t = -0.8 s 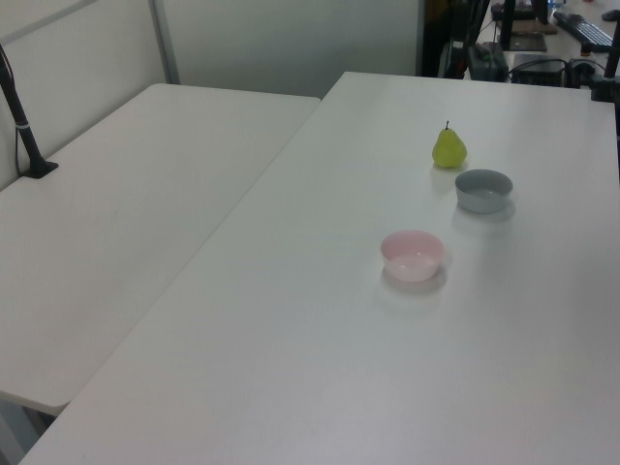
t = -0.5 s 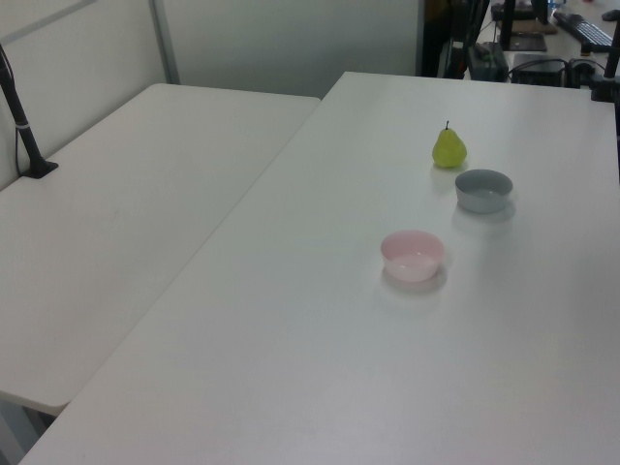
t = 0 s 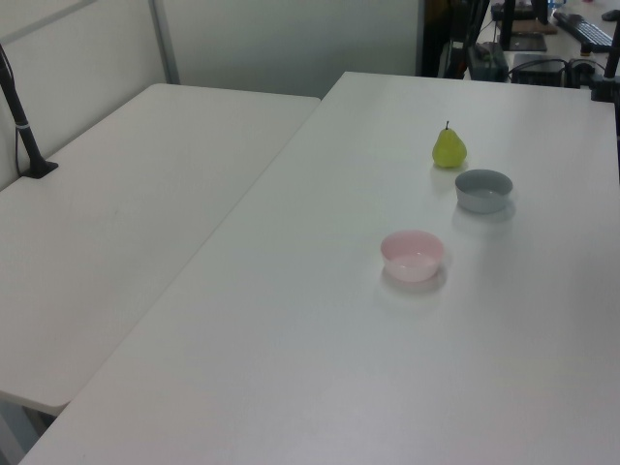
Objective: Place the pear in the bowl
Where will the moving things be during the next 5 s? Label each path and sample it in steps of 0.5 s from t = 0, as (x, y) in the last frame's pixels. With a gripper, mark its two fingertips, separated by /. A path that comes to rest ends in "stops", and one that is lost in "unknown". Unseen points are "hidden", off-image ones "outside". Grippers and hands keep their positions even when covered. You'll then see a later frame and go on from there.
green pear: (449, 149) (449, 149) (449, 149) (449, 149) (449, 149) (449, 149) (449, 149) (450, 148) (457, 121) (461, 83) (457, 68)
gripper: (465, 47)/(456, 62) (463, 45)/(462, 61) (474, 43)/(475, 59) (461, 83)/(459, 101) (455, 108)/(452, 126) (454, 124)/(451, 143) (452, 136)/(449, 155) (451, 142)/(449, 155) (459, 114)/(458, 127) (464, 76)/(461, 86) (462, 61)/(459, 69)

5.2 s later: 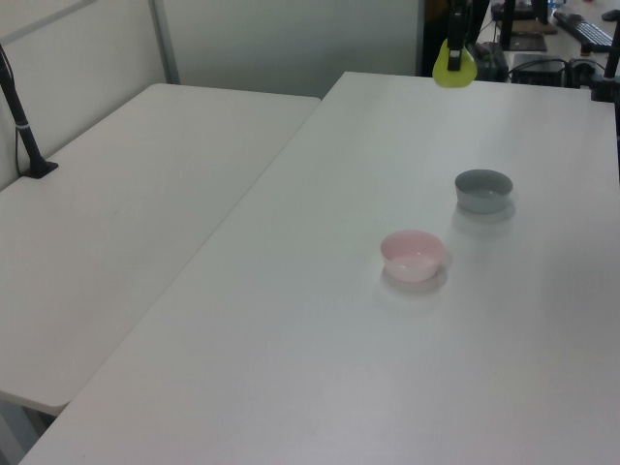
green pear: (454, 66) (427, 96) (418, 154) (410, 202) (405, 231) (404, 244) (407, 247) stops
gripper: (457, 62)/(454, 70) (428, 93)/(425, 102) (419, 146)/(417, 158) (413, 196)/(411, 210) (407, 224)/(405, 241) (406, 237)/(404, 255) (406, 224)/(402, 251) (420, 168)/(413, 193) (457, 92)/(443, 112) (481, 54)/(466, 71) (469, 48)/(463, 64)

